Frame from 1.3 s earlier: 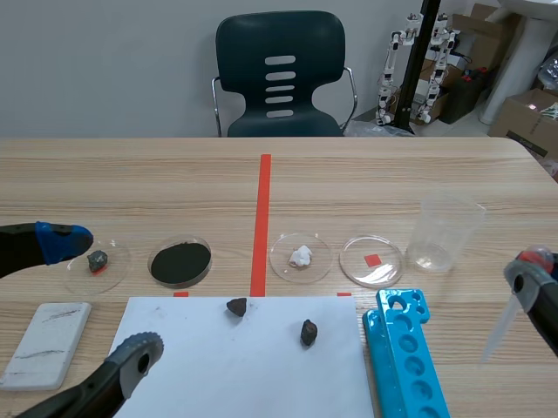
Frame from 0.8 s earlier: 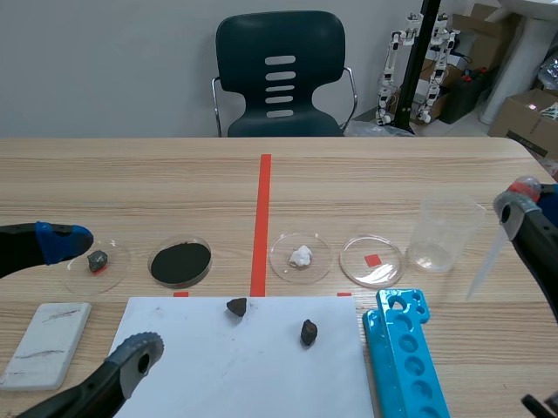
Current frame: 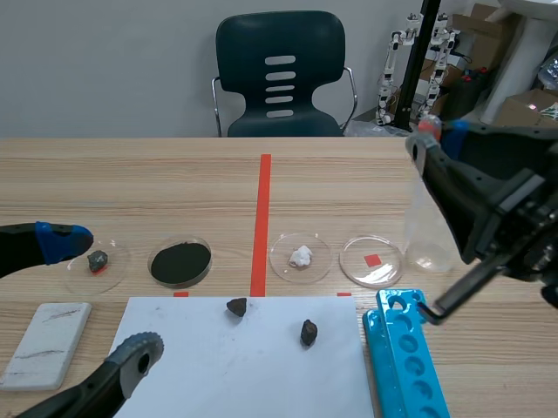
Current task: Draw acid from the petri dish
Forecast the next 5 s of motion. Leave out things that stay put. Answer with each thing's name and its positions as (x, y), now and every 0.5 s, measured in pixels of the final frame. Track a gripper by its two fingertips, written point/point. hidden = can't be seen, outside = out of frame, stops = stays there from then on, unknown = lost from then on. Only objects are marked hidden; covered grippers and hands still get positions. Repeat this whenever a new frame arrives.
clear plastic pipette with red band: (420, 169) (380, 157) (380, 199) (384, 209) (386, 218) stops
robot's right gripper: (421, 146)/(425, 143) (378, 137)/(382, 135) (377, 176)/(381, 175) (384, 192)/(387, 191) stops

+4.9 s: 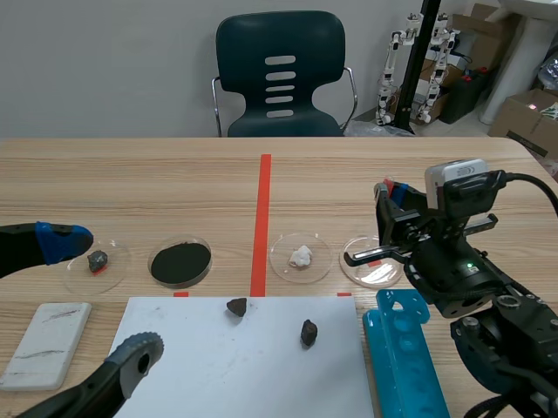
clear plastic pipette with red band: (385, 218) (385, 218) (385, 218) (385, 214) (385, 154) (457, 176) (487, 206) (492, 214) stops
robot's right gripper: (383, 192)/(389, 191) (383, 192)/(389, 191) (383, 192)/(389, 191) (385, 186)/(390, 185) (382, 127)/(389, 124) (467, 140)/(476, 137) (504, 182)/(513, 178) (506, 181)/(515, 177) stops

